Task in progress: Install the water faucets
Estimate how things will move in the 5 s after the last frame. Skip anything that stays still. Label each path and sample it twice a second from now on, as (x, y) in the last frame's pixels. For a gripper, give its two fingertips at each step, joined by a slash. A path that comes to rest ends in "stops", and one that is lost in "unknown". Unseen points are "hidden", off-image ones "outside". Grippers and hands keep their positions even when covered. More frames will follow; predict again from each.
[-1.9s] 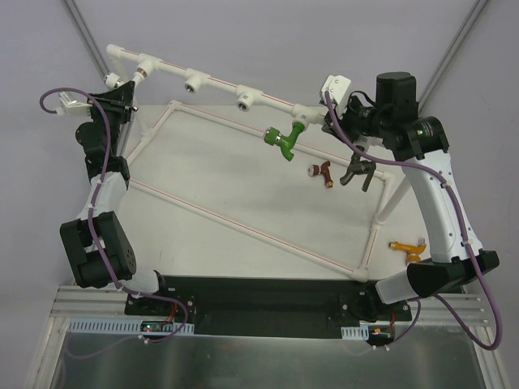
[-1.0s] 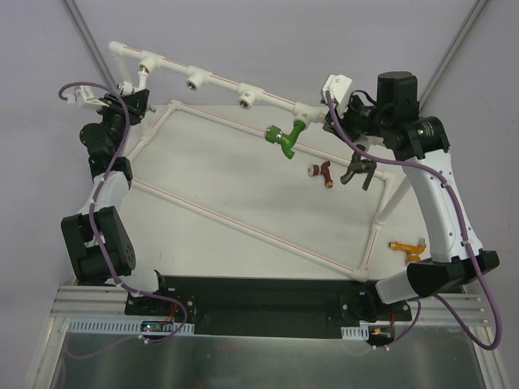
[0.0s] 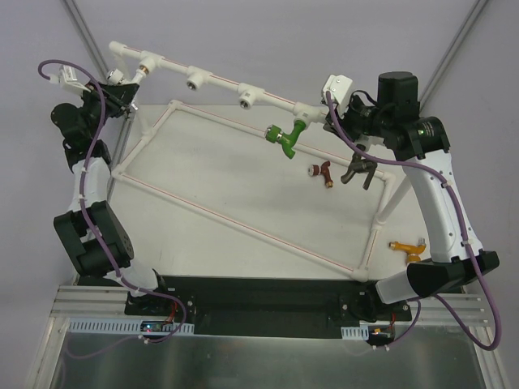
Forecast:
dark metal lever faucet: (359, 167) (359, 169) (359, 170) (359, 171) (360, 172) (361, 173) (362, 173) (362, 174) stops
robot's left gripper: (134, 84)/(136, 82) (131, 85)/(133, 83) (131, 86)/(134, 84) (132, 88)/(135, 87) (133, 88)/(138, 88) (133, 89)/(139, 90) (133, 88)/(141, 90) (131, 87)/(140, 91) (130, 88)/(138, 91) (128, 88)/(140, 92) (127, 90)/(157, 100)

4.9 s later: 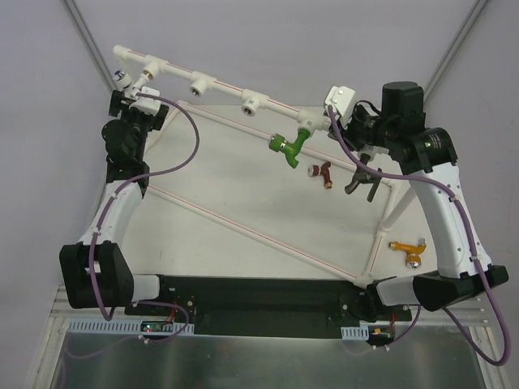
robot's left gripper: (127, 90)/(156, 99) (120, 102)/(150, 109) (112, 95)/(128, 99) (123, 88)/(139, 94) (125, 79)/(138, 84) (129, 76)/(137, 80) (130, 77)/(141, 83) (127, 81)/(141, 90) (123, 83)/(150, 96) (127, 80)/(147, 90) (135, 75)/(144, 80)

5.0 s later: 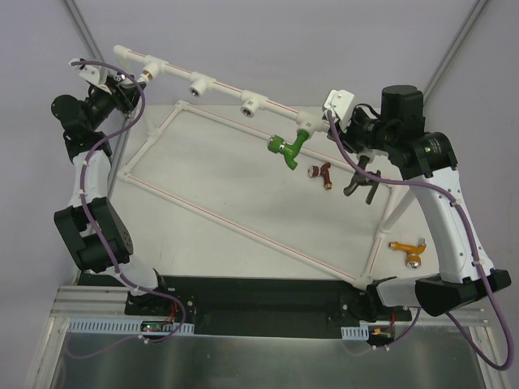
robot's left gripper: (135, 75)/(144, 80) (135, 78)/(147, 85) (129, 78)/(146, 88) (126, 79)/(146, 92) (100, 80)/(139, 91) (87, 98)/(95, 76) (98, 81)/(110, 61) (114, 69)/(145, 74) (119, 74)/(148, 86) (128, 75)/(144, 83) (129, 75)/(145, 84)

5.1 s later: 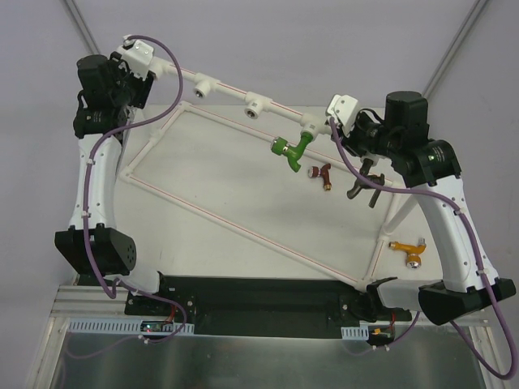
robot's left gripper: (129, 75)/(146, 84) (126, 75)/(144, 90) (121, 71)/(140, 88) (106, 62)/(143, 79) (98, 73)/(134, 82) (119, 81)/(145, 88) (140, 76)/(150, 81) (136, 79)/(152, 89) (126, 77)/(145, 89) (122, 65)/(159, 85) (84, 88)/(131, 91)

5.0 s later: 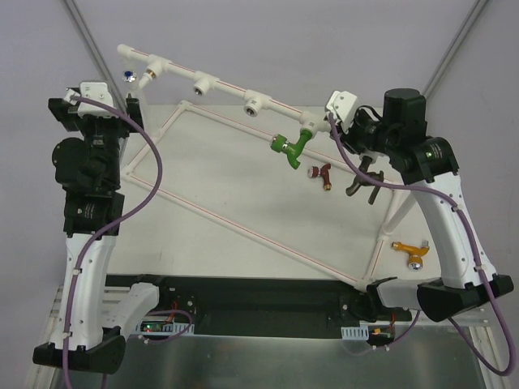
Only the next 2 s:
green faucet: (291, 148) (295, 143) (299, 140) stops
dark metal lever faucet: (365, 179) (370, 171) (375, 166) stops
robot's left gripper: (81, 91)/(129, 92) (59, 136)/(103, 121) (39, 144)/(87, 128) (33, 140)/(82, 124) (45, 129)/(93, 115)
robot's right gripper: (332, 134)/(337, 125) (333, 128)/(340, 117) (344, 106)/(379, 79) (361, 107)/(401, 88) (376, 105)/(420, 93)

